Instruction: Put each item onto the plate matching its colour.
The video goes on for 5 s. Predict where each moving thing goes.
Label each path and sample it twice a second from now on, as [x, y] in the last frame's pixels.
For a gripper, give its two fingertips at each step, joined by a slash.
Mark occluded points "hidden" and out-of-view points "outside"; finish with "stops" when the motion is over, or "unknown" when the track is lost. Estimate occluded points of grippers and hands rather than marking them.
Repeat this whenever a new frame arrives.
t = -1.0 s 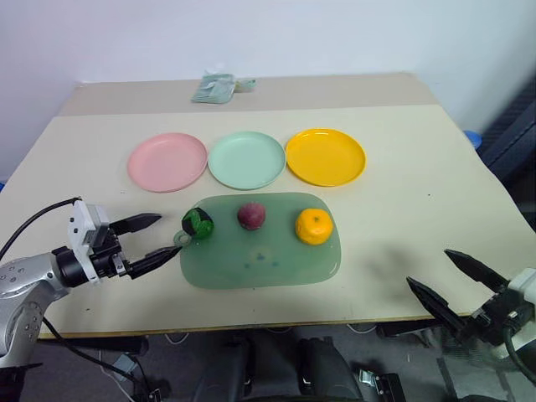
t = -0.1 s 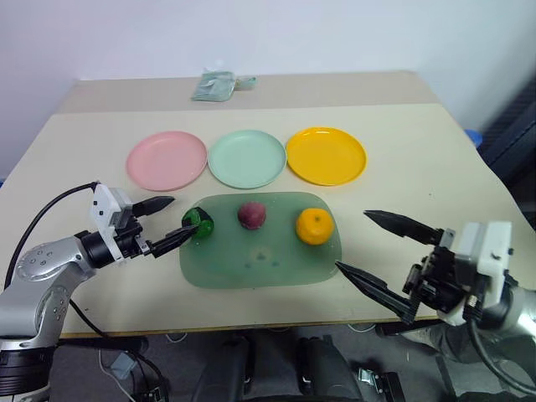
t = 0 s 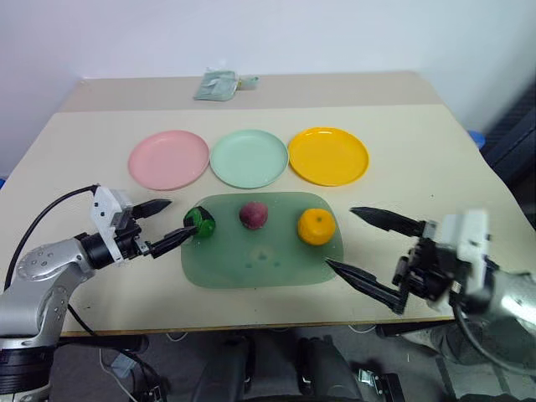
green and black toy vegetable: [199, 223] [202, 221] [204, 210] [231, 137] [263, 159] stops
reddish-purple round fruit: [254, 215] [256, 214] [257, 213] [265, 212] [262, 212] [260, 213] [263, 210] [263, 204] [262, 203] [265, 205] [257, 198]
left gripper: [172, 202]/[198, 228] [192, 215]/[213, 238] [197, 201]/[219, 215] [226, 128]/[245, 142] [258, 148]/[278, 147] [244, 178]/[262, 209] [254, 187]/[267, 212] [259, 188]/[270, 205] [252, 188]/[270, 211] [251, 194]/[274, 217] [248, 188]/[273, 205]
right gripper: [350, 209]/[325, 260] [341, 200]/[327, 241] [339, 207]/[324, 248] [339, 172]/[316, 211] [341, 163]/[314, 199] [363, 196]/[336, 230] [386, 230]/[352, 265] [354, 222]/[318, 262] [320, 204]/[287, 246] [327, 208]/[295, 248] [321, 204]/[290, 243]

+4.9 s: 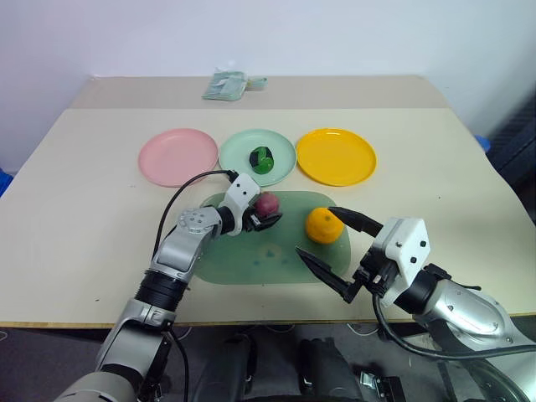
green and black toy vegetable: [261, 160] [263, 160] [259, 160] [260, 160] [260, 160] [254, 161] stops
reddish-purple round fruit: [265, 205] [222, 168] [188, 165] [183, 167] [185, 168] [180, 171] [178, 173] [179, 172] [177, 172] [171, 174] [176, 173]
orange: [324, 225] [324, 225] [321, 224] [322, 225] [322, 225] [318, 224] [317, 223] [321, 201] [325, 146] [332, 156] [338, 162]
left gripper: [257, 194]/[282, 214] [213, 164]/[236, 168] [177, 162]/[201, 162] [182, 163]/[210, 168] [245, 185]/[265, 207] [265, 194]/[281, 226] [225, 220]/[231, 261] [210, 224]/[216, 267] [212, 199]/[231, 233] [208, 195]/[233, 227] [200, 201]/[225, 229]
right gripper: [327, 208]/[296, 247] [294, 187]/[266, 229] [307, 172]/[284, 203] [310, 174]/[286, 207] [345, 195]/[317, 223] [354, 200]/[324, 228] [332, 202]/[307, 227] [326, 183]/[303, 204] [332, 132]/[307, 147] [337, 136]/[314, 150] [369, 157]/[341, 178]

